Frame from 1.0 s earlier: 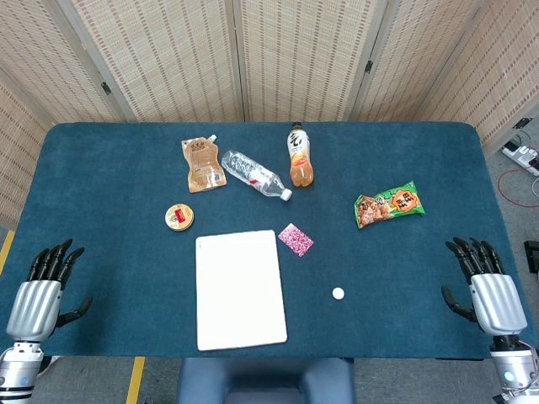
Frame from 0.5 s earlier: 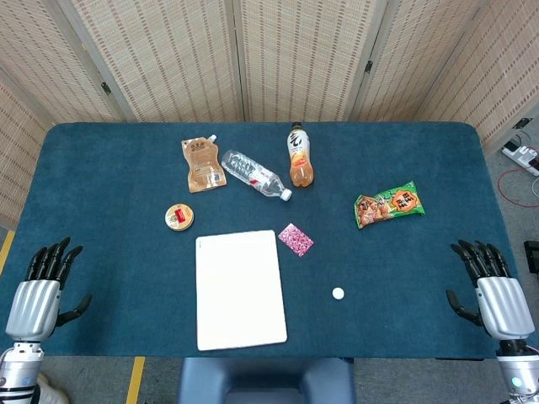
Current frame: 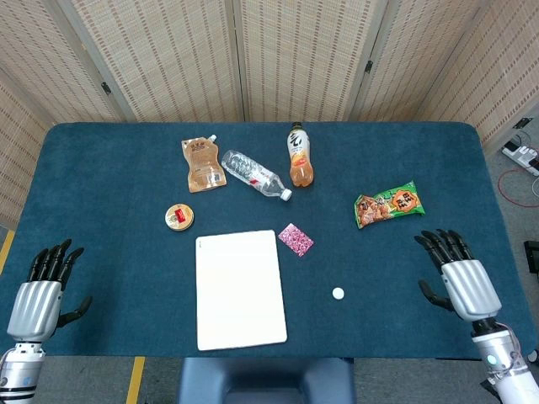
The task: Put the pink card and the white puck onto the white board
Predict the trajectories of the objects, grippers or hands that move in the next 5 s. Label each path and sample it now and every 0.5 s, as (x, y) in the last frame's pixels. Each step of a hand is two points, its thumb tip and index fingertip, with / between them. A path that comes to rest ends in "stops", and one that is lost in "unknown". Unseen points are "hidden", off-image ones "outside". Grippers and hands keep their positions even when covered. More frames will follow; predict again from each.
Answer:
pink patterned card: (296, 240) (296, 240) (296, 240) (296, 240) (296, 240) (296, 240) (296, 240) (296, 240) (292, 248) (260, 272) (248, 276)
left robot hand: (90, 298)/(83, 249) (84, 301)/(75, 252) (79, 303)/(69, 254) (78, 304)/(67, 256) stops
right robot hand: (420, 282)/(416, 237) (357, 260)/(338, 224) (318, 254)/(298, 222) (307, 253)/(288, 225) (302, 251)/(284, 226) (301, 250)/(282, 226) (300, 249)/(283, 227) (300, 248)/(284, 227) (293, 254)/(279, 234) (263, 275)/(246, 258) (270, 277)/(250, 256)

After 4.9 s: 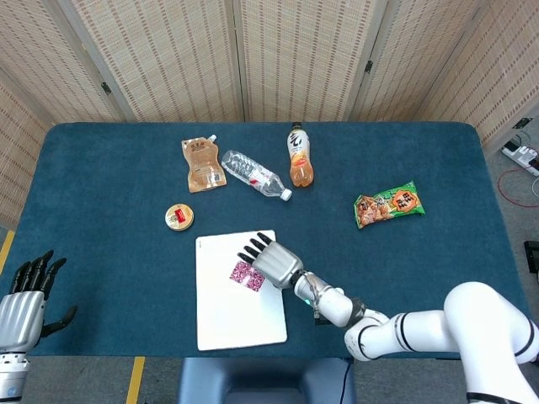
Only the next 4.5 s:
small white puck: (338, 293) (338, 293) (338, 293) (338, 293) (338, 293) (338, 293) (338, 295) (308, 283) (266, 279) (248, 275)
right robot hand: (259, 277)/(238, 255) (317, 279)/(297, 258) (338, 296)/(322, 277) (342, 299)/(327, 282) (342, 298)/(328, 283) (341, 298)/(328, 283) (341, 299)/(327, 281) (312, 286)/(295, 268) (269, 282)/(250, 263) (252, 279)/(233, 262)

